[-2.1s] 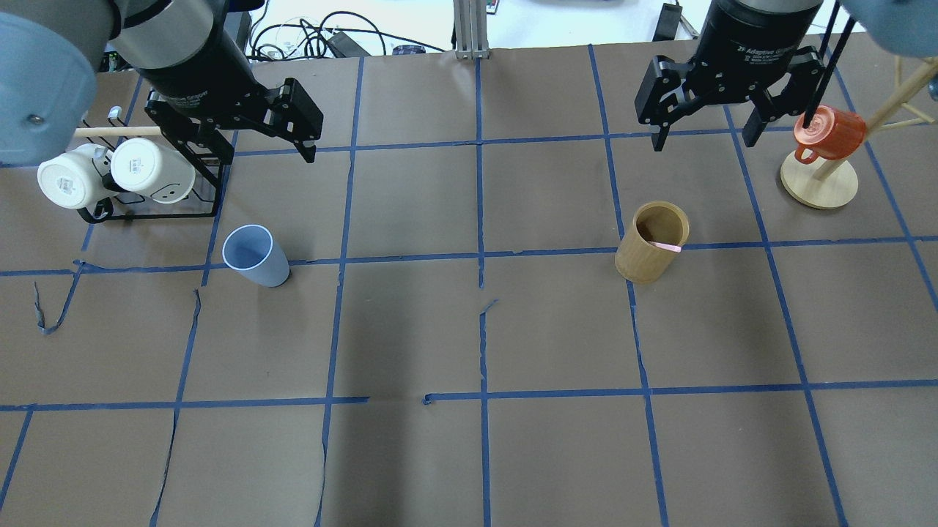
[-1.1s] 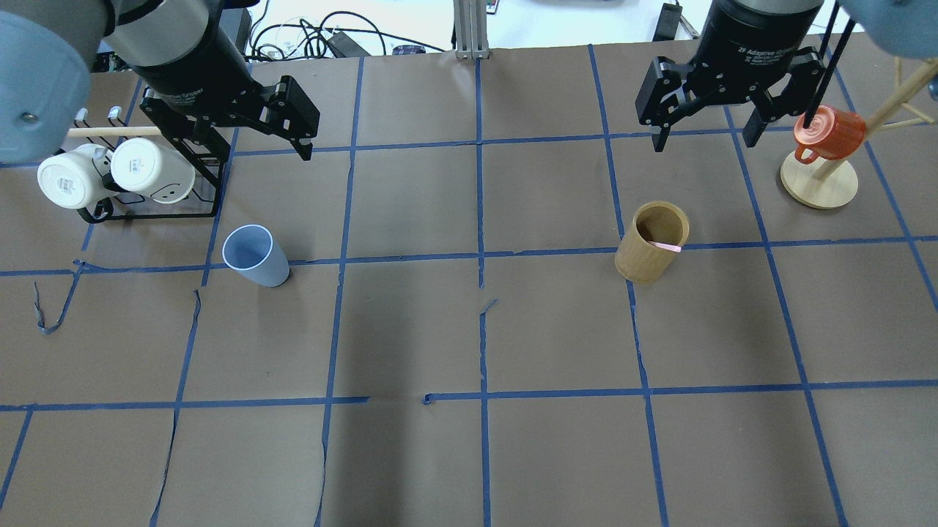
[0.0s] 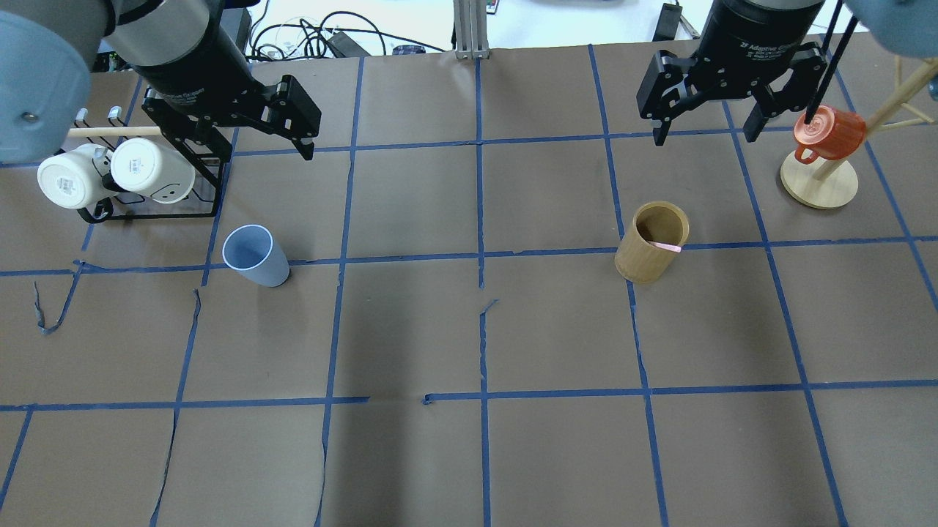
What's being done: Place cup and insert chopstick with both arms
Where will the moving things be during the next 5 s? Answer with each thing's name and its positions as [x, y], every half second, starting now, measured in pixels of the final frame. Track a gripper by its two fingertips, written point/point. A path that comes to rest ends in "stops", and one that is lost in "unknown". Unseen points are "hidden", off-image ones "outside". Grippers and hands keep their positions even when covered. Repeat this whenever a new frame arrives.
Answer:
light blue cup: [256, 256] [256, 256] [256, 256] [256, 256] [256, 256] [256, 257] [254, 258] [253, 260] [250, 256] [294, 244] [392, 244]
robot's left gripper: [233, 156]/[307, 153] [234, 157]/[309, 153] [234, 157]/[309, 154] [234, 158]/[308, 156] [235, 166]/[308, 164] [244, 220]/[304, 220] [256, 258]/[308, 262] [268, 263]/[283, 265] [268, 259]/[270, 259] [316, 236]/[319, 236] [416, 234]/[419, 233]
robot's right gripper: [661, 139]/[744, 136] [657, 137]/[741, 134] [649, 137]/[732, 135] [649, 136]/[731, 134] [649, 136]/[731, 134] [646, 131]/[729, 129] [640, 129]/[722, 128] [640, 130]/[721, 129] [664, 128]/[740, 119] [675, 166]/[749, 160] [666, 206]/[737, 203]

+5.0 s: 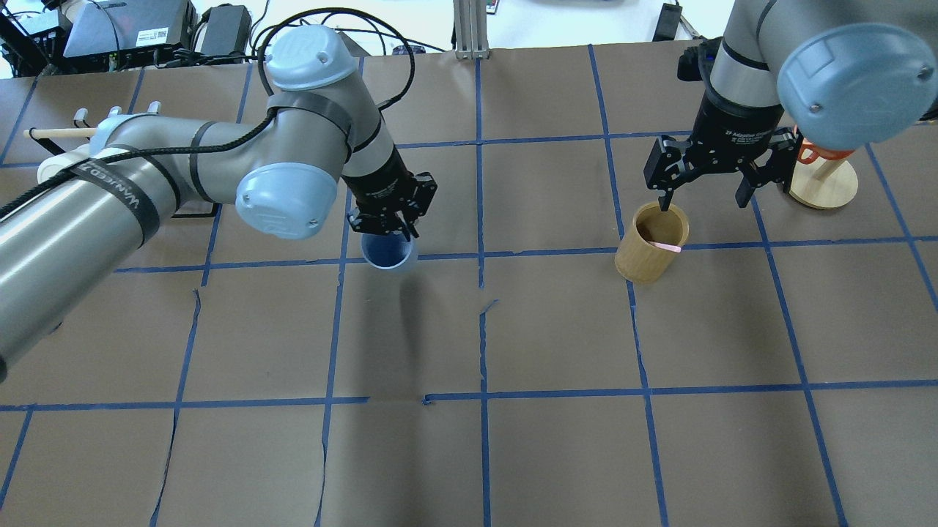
light blue cup: [388, 244] [428, 244] [467, 243] [483, 242] stops
pink chopstick: [660, 244] [660, 244] [660, 244] [660, 244] [660, 244] [662, 237] [665, 230] [675, 207] [659, 188] [594, 185] [527, 206]
robot's left gripper: [407, 234]/[410, 232] [477, 230]/[480, 228] [488, 231]/[496, 224] [468, 204]/[506, 172] [433, 145]/[487, 110] [368, 138]/[437, 113] [256, 170]/[330, 167] [191, 164]/[263, 164] [183, 156]/[257, 150] [192, 161]/[267, 149] [199, 164]/[274, 154]
robot's right gripper: [666, 203]/[738, 201] [657, 225]/[727, 228] [651, 237]/[710, 241] [663, 250]/[692, 252] [659, 254]/[686, 257] [663, 259]/[680, 261] [673, 249]/[680, 250] [690, 222]/[698, 223] [680, 196]/[689, 197] [570, 195]/[578, 198] [487, 215]/[494, 218]

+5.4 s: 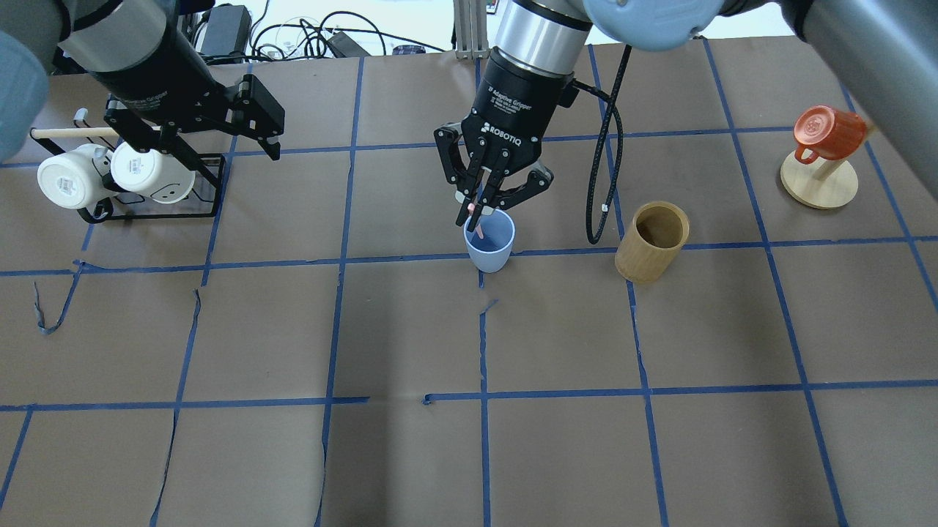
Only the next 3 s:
pink chopstick: [476, 222] [482, 225] [483, 241] [484, 250] stops
robot's right gripper: [464, 224]/[471, 227] [463, 230]/[472, 235] [476, 180]/[538, 208] [572, 147]/[653, 150] [640, 136]/[724, 131] [650, 173]/[733, 167] [649, 180]/[733, 175]

